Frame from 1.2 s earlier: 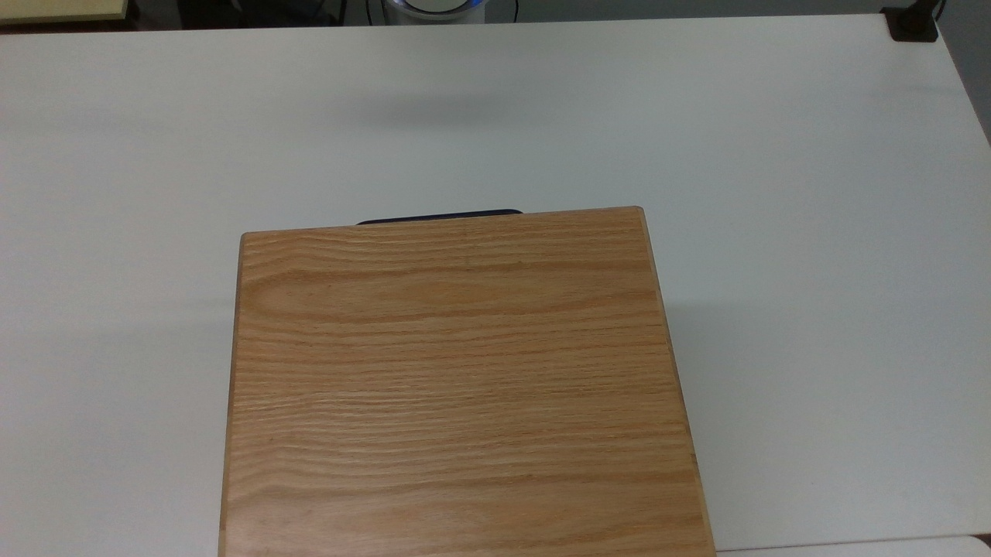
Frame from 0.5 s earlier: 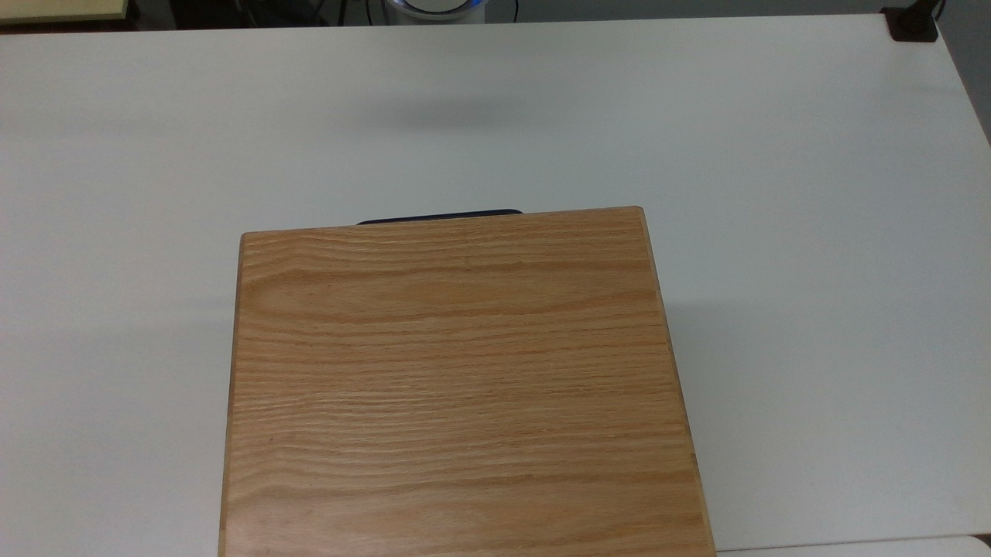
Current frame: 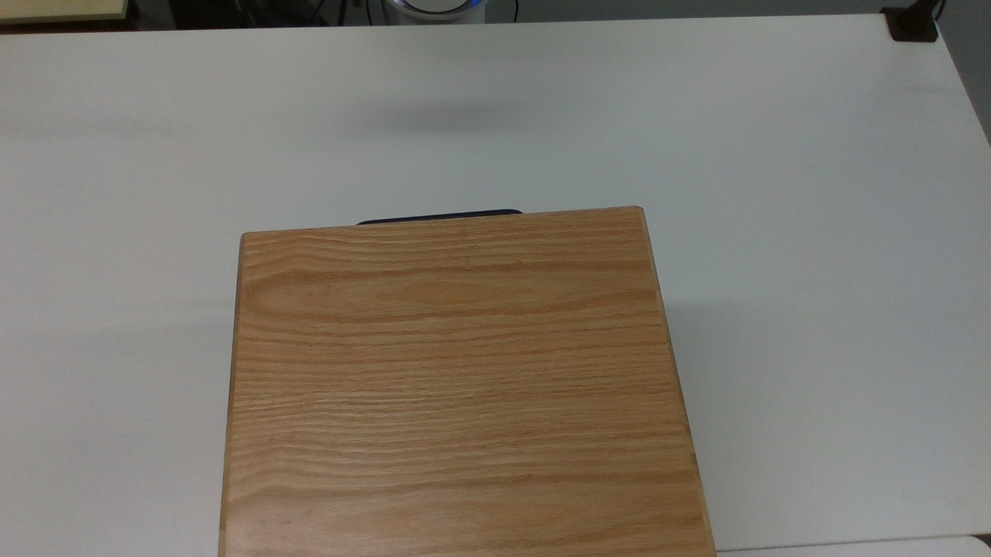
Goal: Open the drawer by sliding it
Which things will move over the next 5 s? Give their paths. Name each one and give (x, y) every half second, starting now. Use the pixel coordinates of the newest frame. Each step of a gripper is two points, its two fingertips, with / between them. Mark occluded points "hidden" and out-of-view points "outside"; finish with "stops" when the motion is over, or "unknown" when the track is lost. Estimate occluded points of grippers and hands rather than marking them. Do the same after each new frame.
wooden drawer with black handle: (454, 362) (454, 362) (454, 362) (454, 362) (454, 362) (454, 362) (454, 364) (453, 360) (449, 304) (445, 234) (442, 194)
gripper: (281, 10)/(364, 10) (311, 38)/(395, 38) (350, 63)/(422, 75) (354, 96)/(387, 128) (421, 161)/(441, 194) (445, 212)/(459, 235) (452, 226)/(456, 234) (452, 225)/(456, 233) (450, 170)/(454, 177) (447, 105)/(452, 111) (440, 66)/(447, 72)

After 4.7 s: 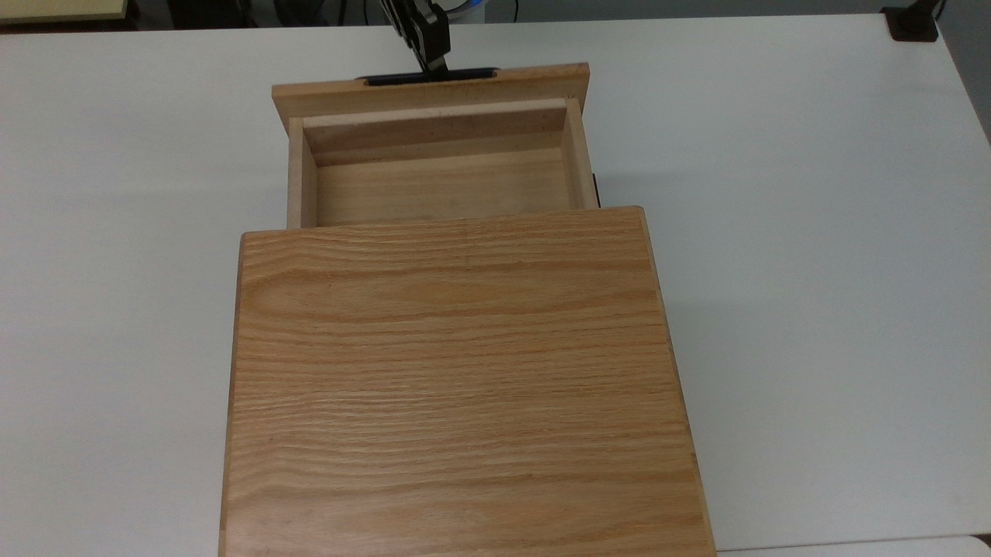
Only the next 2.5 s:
wooden drawer with black handle: (443, 209) (441, 185) (440, 172) stops
gripper: (445, 85)/(451, 91) (441, 62)/(448, 69) (433, 14)/(482, 35) outside outside outside

